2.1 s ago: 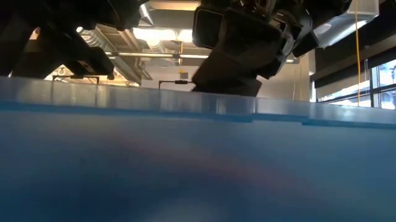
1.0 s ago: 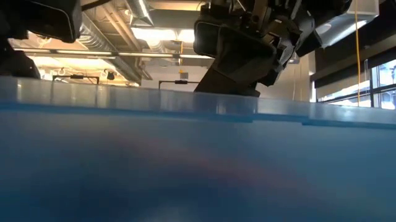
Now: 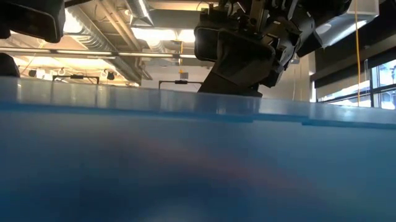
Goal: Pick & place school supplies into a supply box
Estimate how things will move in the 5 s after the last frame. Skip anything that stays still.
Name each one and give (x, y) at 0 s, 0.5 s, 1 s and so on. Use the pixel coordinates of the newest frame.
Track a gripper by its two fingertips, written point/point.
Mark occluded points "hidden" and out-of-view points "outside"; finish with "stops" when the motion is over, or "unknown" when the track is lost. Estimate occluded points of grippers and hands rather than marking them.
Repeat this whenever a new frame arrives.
purple and pink scissors: hidden hidden hidden hidden hidden hidden hidden hidden hidden (19, 37) (117, 41)
robot's left gripper: outside outside outside outside outside outside outside outside outside outside (94, 49)/(91, 37)
robot's right gripper: (196, 108)/(196, 117) (196, 108)/(196, 117) (195, 108)/(196, 117) (191, 111)/(192, 119) (191, 111)/(192, 119) (191, 111)/(192, 119) (193, 111)/(194, 119) (192, 110)/(194, 119) (193, 111)/(195, 120) (195, 113)/(196, 121) (230, 110)/(230, 115)

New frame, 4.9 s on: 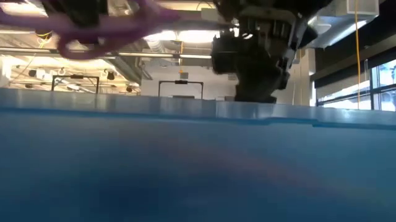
purple and pink scissors: (111, 28) (140, 96) (102, 147) (77, 165) (77, 160) stops
robot's left gripper: (83, 34)/(78, 20) (146, 117)/(147, 110) (63, 168)/(59, 167) (49, 169)/(37, 166) (68, 151)/(60, 139) (110, 65)/(106, 48) (121, 16)/(122, 7) (129, 9)/(128, 3) (126, 12)/(125, 7) stops
robot's right gripper: (228, 122)/(229, 128) (243, 91)/(243, 93) (252, 99)/(252, 100) (253, 99)/(252, 101) (253, 99)/(252, 101) (251, 98)/(250, 99) (216, 77)/(218, 81) (200, 101)/(204, 104) (192, 107)/(203, 115) (193, 125)/(202, 130) (194, 126)/(204, 127)

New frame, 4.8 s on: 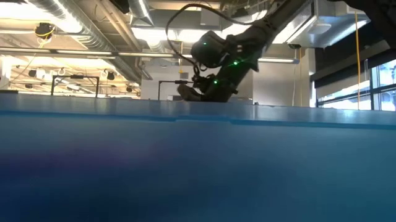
black pen: hidden hidden hidden hidden hidden hidden hidden (172, 87) (177, 76) hidden hidden
robot's left gripper: (126, 13)/(125, 10) (126, 14)/(125, 10) (126, 13)/(125, 10) (126, 13)/(125, 10) (125, 13)/(124, 9) (120, 15)/(120, 8) (112, 16)/(113, 8) (86, 14)/(88, 6) (73, 4)/outside (59, 2)/outside outside
robot's right gripper: (188, 127)/(198, 130) (196, 131)/(206, 133) (196, 142)/(206, 144) (200, 151)/(208, 152) (204, 153)/(208, 152) (203, 145)/(206, 145) (195, 133)/(197, 134) (191, 96)/(192, 100) (216, 83)/(213, 89) (238, 124)/(231, 127) (238, 125)/(230, 129)

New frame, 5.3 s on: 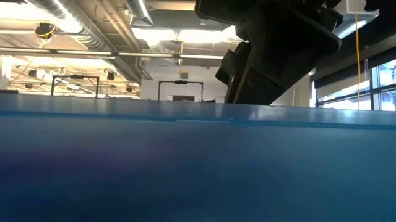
purple and pink scissors: (77, 160) (77, 160) (77, 160) (79, 160) (84, 161) stops
pale pink pencil: hidden hidden hidden hidden hidden hidden hidden hidden (49, 47) (70, 54) (103, 66)
robot's left gripper: outside outside outside outside outside outside outside outside (52, 100)/(52, 99) outside outside
robot's right gripper: (240, 124)/(228, 130) (240, 124)/(229, 131) (236, 124)/(225, 131) (220, 126)/(213, 131) (212, 126)/(206, 130) (211, 125)/(205, 129) (210, 125)/(204, 129) (209, 107)/(204, 113) (198, 86)/(195, 96) (182, 64)/(181, 74) (236, 78)/(235, 88)

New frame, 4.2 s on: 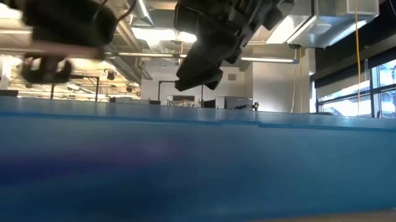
translucent blue supply box: (197, 162) (197, 162) (197, 162) (195, 160) (183, 150) (180, 154) (182, 162) stops
purple and pink scissors: (87, 161) (87, 161) (87, 161) (82, 160) (61, 154) (40, 154) (28, 157) stops
pale pink pencil: (49, 47) (83, 59) (117, 71) (144, 80) hidden hidden hidden hidden hidden hidden hidden
robot's left gripper: (95, 63)/(96, 62) outside (214, 14)/(215, 13) (242, 68)/(243, 66) (194, 112)/(197, 107) (179, 120)/(182, 112) (181, 87)/(185, 72) (163, 68)/(166, 64) (145, 85)/(147, 85) (140, 90)/(142, 88) (137, 98)/(140, 97)
robot's right gripper: (183, 76)/(181, 88) (202, 62)/(200, 72) (245, 83)/(244, 93) (249, 79)/(247, 90) (252, 78)/(249, 90) (252, 78)/(249, 90) (252, 78)/(249, 90) (250, 79)/(248, 90) (231, 87)/(234, 94) (229, 90)/(233, 96) (230, 91)/(233, 97)

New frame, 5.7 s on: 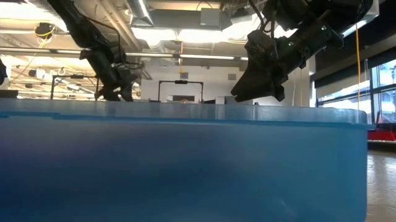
robot's left gripper: (126, 107)/(134, 104) (118, 118)/(126, 117) (118, 131)/(126, 129) (109, 137)/(118, 137) (119, 137)/(127, 137) (123, 140)/(128, 141) (123, 142)/(127, 143) (121, 145)/(126, 146) (121, 145)/(127, 146) (123, 146)/(130, 146) (125, 142)/(132, 143)
robot's right gripper: (232, 94)/(235, 100) (232, 94)/(235, 100) (232, 94)/(235, 100) (232, 94)/(235, 100) (232, 94)/(235, 100) (232, 94)/(235, 100) (232, 94)/(235, 100) (232, 94)/(235, 100) (232, 94)/(236, 100) (232, 94)/(236, 100) (238, 100)/(241, 105)

